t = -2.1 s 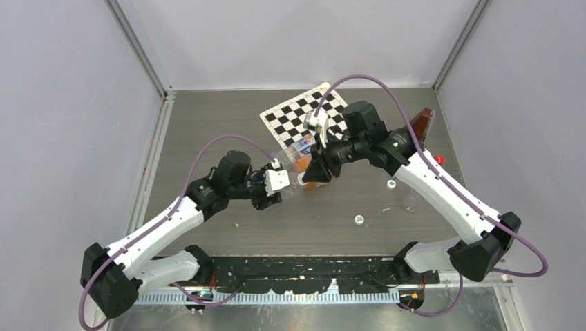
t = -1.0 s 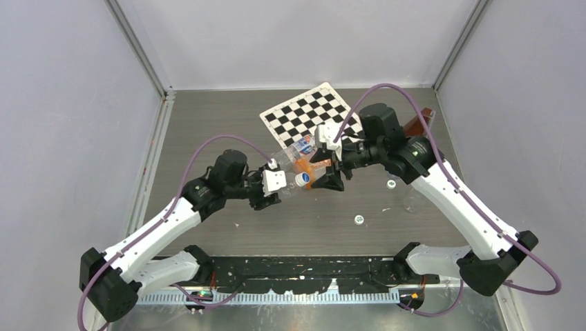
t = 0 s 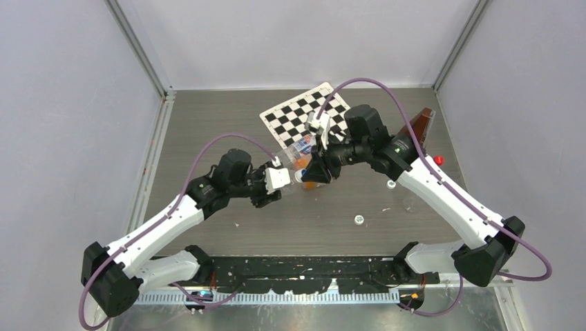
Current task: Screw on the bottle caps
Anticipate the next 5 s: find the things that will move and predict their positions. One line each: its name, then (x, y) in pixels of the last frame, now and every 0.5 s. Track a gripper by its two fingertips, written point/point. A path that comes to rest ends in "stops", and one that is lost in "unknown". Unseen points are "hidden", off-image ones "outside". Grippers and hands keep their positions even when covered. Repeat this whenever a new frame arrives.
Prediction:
clear bottle with blue cap: (290, 182) (291, 180) (297, 190) (298, 193) (299, 188) (299, 175) (300, 169) (302, 168) (320, 169) (363, 171) (376, 172)
robot's left gripper: (278, 182)/(281, 198) (266, 177)/(272, 191) (278, 191)/(281, 206) (285, 195)/(287, 211) (284, 192)/(287, 208) (283, 176)/(291, 190) (290, 174)/(300, 186) (295, 171)/(306, 182) (287, 167)/(307, 186) (265, 185)/(287, 200) (261, 190)/(284, 205)
robot's right gripper: (303, 178)/(305, 171) (297, 170)/(304, 170) (316, 189)/(317, 169) (315, 194)/(312, 179) (311, 186)/(312, 179) (307, 159)/(315, 158) (303, 148)/(316, 146) (301, 149)/(308, 147) (322, 146)/(332, 144) (361, 146)/(372, 145) (368, 151)/(379, 151)

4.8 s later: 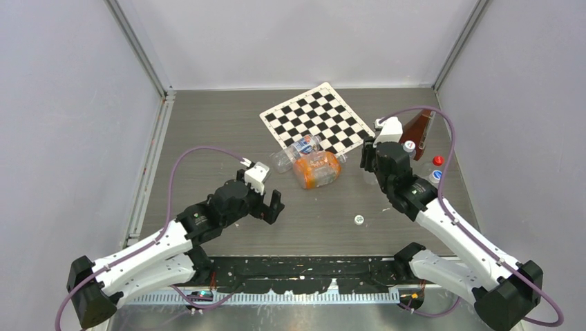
orange-labelled bottle: (319, 169) (319, 169) (319, 169) (319, 169) (319, 169) hidden hidden (314, 165) (305, 171) (297, 187) (289, 203)
robot's left gripper: (261, 190)/(284, 204) (261, 191)/(284, 206) (253, 192)/(278, 203) (262, 208)/(283, 218) (276, 210)/(296, 221) (300, 153)/(324, 170) (323, 164)/(334, 188) (327, 167)/(330, 176) (311, 163)/(317, 170) (276, 194)/(283, 200) (280, 207)/(285, 214)
robot's right gripper: (365, 149)/(377, 148) (375, 149)/(386, 151) (380, 151)/(396, 155) (377, 149)/(405, 156) (359, 154)/(386, 150) (357, 151)/(387, 153) (386, 158)/(420, 161) (388, 158)/(422, 159) (383, 160)/(416, 158) (354, 193)/(379, 196) (348, 212)/(370, 215)

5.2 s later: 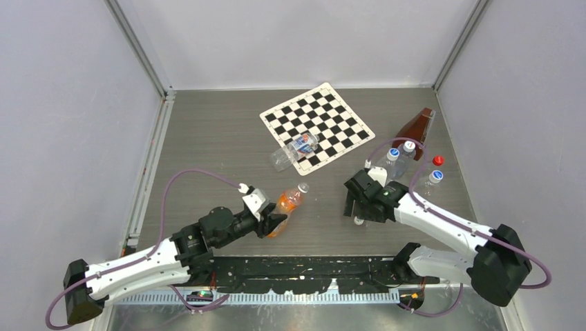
clear bottle with blue cap: (385, 171) (388, 168) (392, 167) (397, 170) (397, 183) (399, 192) (402, 186) (404, 186) stops
clear bottle with blue cap: (421, 192) (421, 192) (421, 192) (421, 194) (418, 210) (403, 220) (391, 221) (392, 215) (397, 223) (402, 232) (406, 240)
clear bottle with red cap: (424, 176) (424, 176) (424, 176) (425, 174) (438, 163) (464, 153) stops
orange-labelled bottle: (287, 208) (289, 211) (292, 213) (292, 213) (290, 204) (289, 199) (295, 203) (296, 203) stops
small white bottle cap: (359, 219) (359, 219) (359, 219) (356, 220) (344, 208) (328, 189) (324, 188) stops
robot's left gripper: (280, 206)/(286, 214) (283, 209)/(288, 217) (285, 212)/(290, 220) (285, 212)/(290, 221) (282, 206)/(287, 214) (282, 199)/(286, 207) (290, 202)/(293, 211) (292, 200)/(295, 209) stops
robot's right gripper: (349, 212)/(371, 216) (351, 215)/(367, 220) (355, 216)/(366, 220) (354, 218)/(362, 221) (341, 202)/(349, 203) (324, 185)/(329, 183) (321, 183)/(326, 180) (320, 186)/(325, 183) stops

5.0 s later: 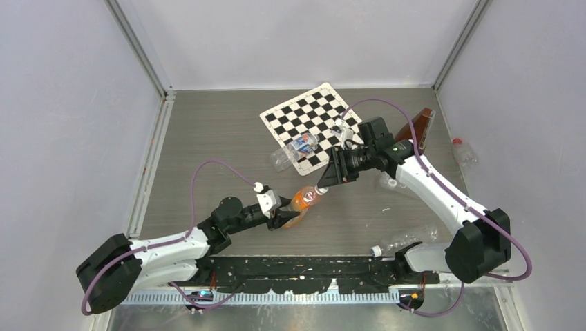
orange-labelled bottle: (300, 205) (295, 207) (294, 205) (295, 202) (297, 198) (300, 201) (301, 197) (301, 191) (301, 186) (302, 185) (304, 182)
small white bottle cap: (321, 189) (312, 190) (309, 191) (310, 188) (311, 184) (315, 187) (317, 181) (317, 174) (317, 169) (318, 167) (318, 164)
robot's left gripper: (295, 201)/(299, 210) (289, 199)/(296, 211) (288, 199)/(295, 211) (288, 196)/(295, 209) (297, 188)/(304, 200) (301, 190)/(308, 203) (302, 186)/(309, 198) (303, 176)/(311, 187) (302, 174)/(310, 186) (303, 173)/(312, 184) (304, 170)/(313, 181)
robot's right gripper: (318, 186)/(323, 185) (309, 188)/(314, 186) (302, 195)/(307, 193) (301, 194)/(307, 192) (307, 181)/(313, 178) (311, 184)/(317, 181) (313, 180)/(320, 178) (314, 168)/(322, 168) (314, 165)/(321, 165) (314, 164)/(322, 166) (315, 160)/(323, 163)

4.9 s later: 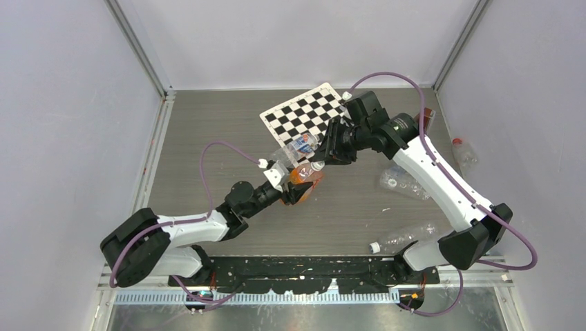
robot's right gripper: (315, 160)/(322, 163) (316, 162)/(324, 164) (311, 159)/(329, 164) (309, 141)/(334, 142) (324, 158)/(335, 152) (315, 159)/(321, 154) (313, 161)/(318, 157) (313, 163)/(317, 159) (314, 166)/(317, 160) (313, 163)/(318, 159) (309, 154)/(315, 151)

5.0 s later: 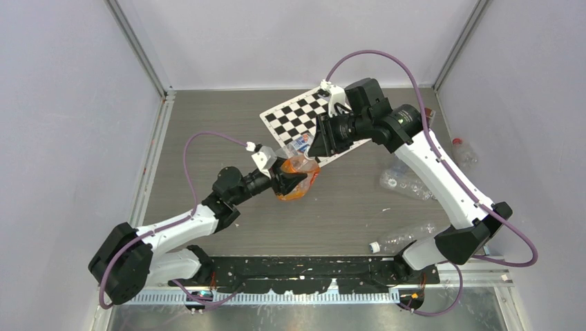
small white bottle cap: (310, 155) (308, 149) (304, 148) (301, 148) (303, 149) (305, 152) (306, 153) (307, 156) stops
robot's left gripper: (299, 162)/(306, 172) (296, 155)/(305, 165) (293, 153)/(303, 163) (290, 153)/(300, 163) (291, 162)/(300, 171) (293, 163)/(302, 173) (294, 164)/(302, 173) (295, 166)/(303, 176) (298, 169)/(305, 180) (303, 165)/(309, 176) (302, 164)/(308, 175)
robot's right gripper: (309, 155)/(316, 152) (306, 147)/(313, 146) (304, 145)/(311, 146) (296, 147)/(320, 148) (305, 141)/(320, 140) (307, 146)/(314, 146) (305, 147)/(310, 146) (305, 140)/(319, 137) (304, 156)/(319, 147) (296, 151)/(311, 143) (296, 151)/(310, 143)

